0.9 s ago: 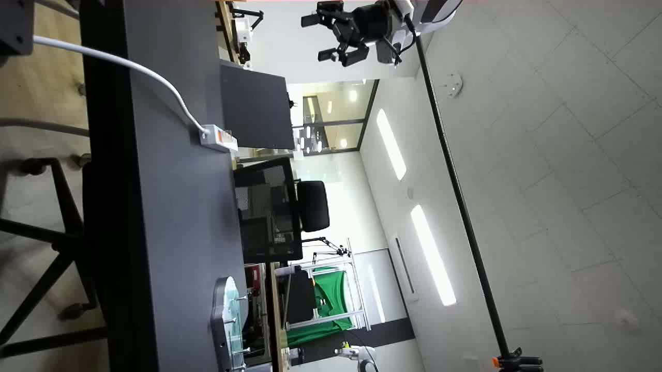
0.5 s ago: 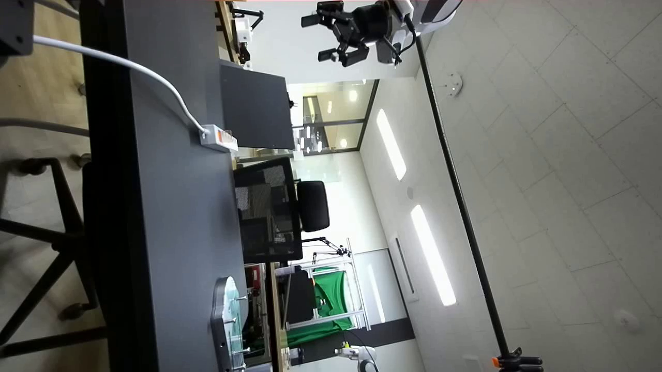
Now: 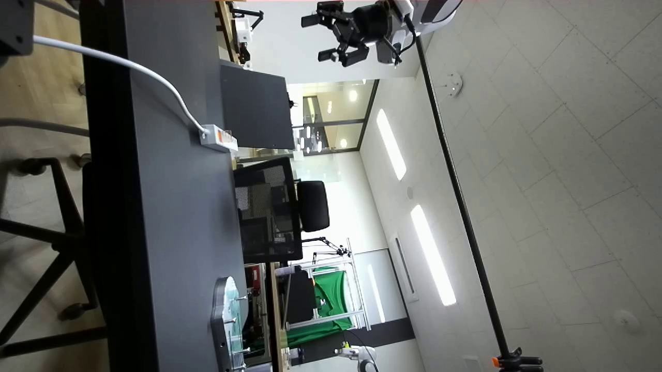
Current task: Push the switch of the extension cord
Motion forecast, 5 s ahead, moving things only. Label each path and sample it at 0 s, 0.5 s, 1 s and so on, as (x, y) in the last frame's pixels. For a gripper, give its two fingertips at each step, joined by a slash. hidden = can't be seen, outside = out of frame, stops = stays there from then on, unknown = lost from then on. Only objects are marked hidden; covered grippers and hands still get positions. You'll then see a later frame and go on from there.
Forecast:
black robot gripper: (302, 22)/(319, 56) (302, 30)/(318, 65) (295, 76)/(304, 109) (282, 106)/(284, 119) (283, 125)/(283, 128) (281, 126)/(281, 129) (276, 124)/(276, 127) (251, 127)/(251, 130) (229, 129)/(229, 132) (226, 130)/(226, 133) (223, 131)/(223, 134)

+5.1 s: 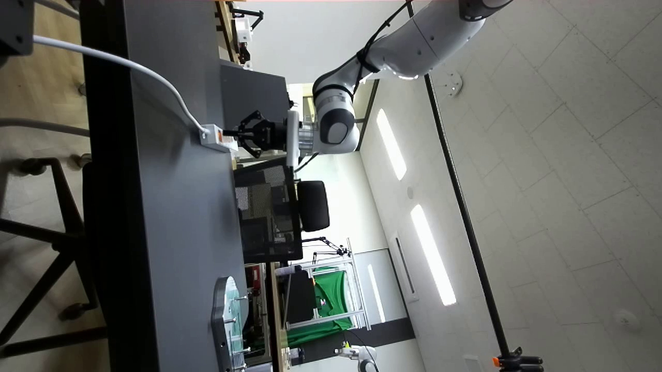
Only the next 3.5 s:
black robot gripper: (222, 131)/(222, 134) (219, 132)/(219, 134) (218, 133)/(218, 136) (219, 131)/(219, 134) (219, 129)/(220, 132) (220, 127)/(221, 130) (232, 125)/(233, 128) (280, 115)/(283, 123)

